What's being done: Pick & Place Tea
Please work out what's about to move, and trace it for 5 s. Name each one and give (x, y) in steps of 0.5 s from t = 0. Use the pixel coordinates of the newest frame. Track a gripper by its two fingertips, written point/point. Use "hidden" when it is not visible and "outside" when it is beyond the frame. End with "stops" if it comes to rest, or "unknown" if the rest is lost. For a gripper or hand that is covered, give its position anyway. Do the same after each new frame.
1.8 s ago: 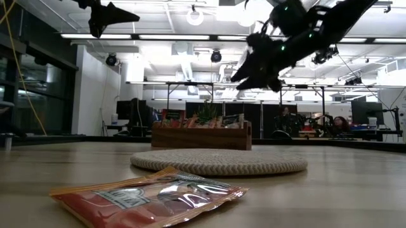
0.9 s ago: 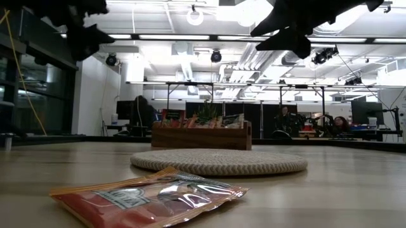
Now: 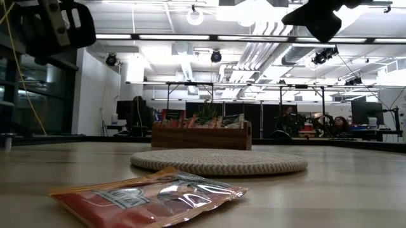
red and orange tea packet: (150, 197) (150, 197) (150, 197) (148, 203) (148, 204) (155, 204) (162, 204) (171, 204) (146, 212) (150, 208) (174, 206)
robot's left gripper: outside (54, 149)/(54, 149) (120, 140)/(120, 140) outside outside outside outside outside outside outside outside
robot's right gripper: outside/(281, 21) outside/(289, 18) outside/(291, 31) (295, 11)/(284, 61) (258, 103)/(261, 159) (239, 173)/(264, 211) (233, 184)/(264, 227) (268, 207)/outside outside outside (261, 206)/(261, 206)

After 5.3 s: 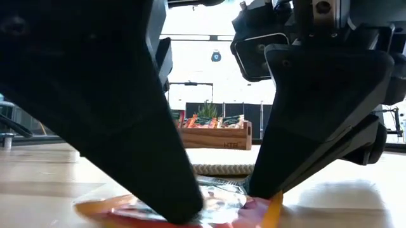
red and orange tea packet: (189, 206) (204, 200) (231, 152) (248, 63) (236, 30) (216, 50) (206, 78) (204, 96) (201, 114) (202, 123) (202, 125)
robot's left gripper: outside (99, 107)/(59, 81) outside outside (145, 9)/outside (160, 41)/(151, 11) (149, 63)/(142, 40) (143, 55)/(133, 34) (137, 56)/(127, 35) (135, 51)/(124, 30) (134, 39)/(121, 18)
robot's right gripper: (261, 201)/(261, 201) (263, 199)/(263, 199) (268, 126)/(268, 126) (271, 26)/(271, 26) (252, 17)/(252, 17) (229, 34)/(229, 34) (207, 71)/(207, 71) (206, 94)/(206, 94) (209, 103)/(209, 103) (210, 112)/(210, 112) (210, 120)/(210, 120)

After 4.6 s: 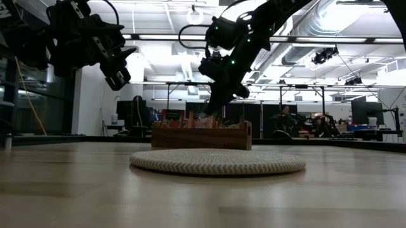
robot's left gripper: (135, 49)/(123, 28) (133, 38)/(120, 18) (125, 34)/(109, 13) (126, 22)/(111, 2) (125, 23)/(115, 5) (128, 54)/(123, 38) (126, 56)/(123, 43) (117, 48)/(114, 35) (112, 44)/(107, 31) (112, 48)/(107, 35) (112, 49)/(106, 37)
robot's right gripper: (209, 113)/(209, 113) (209, 120)/(209, 120) (205, 113)/(211, 115) (218, 40)/(222, 48) outside (293, 4)/(289, 21) (308, 8)/(304, 23) (317, 13)/(313, 28) (316, 22)/(313, 36) (315, 38)/(311, 50) (312, 45)/(309, 57)

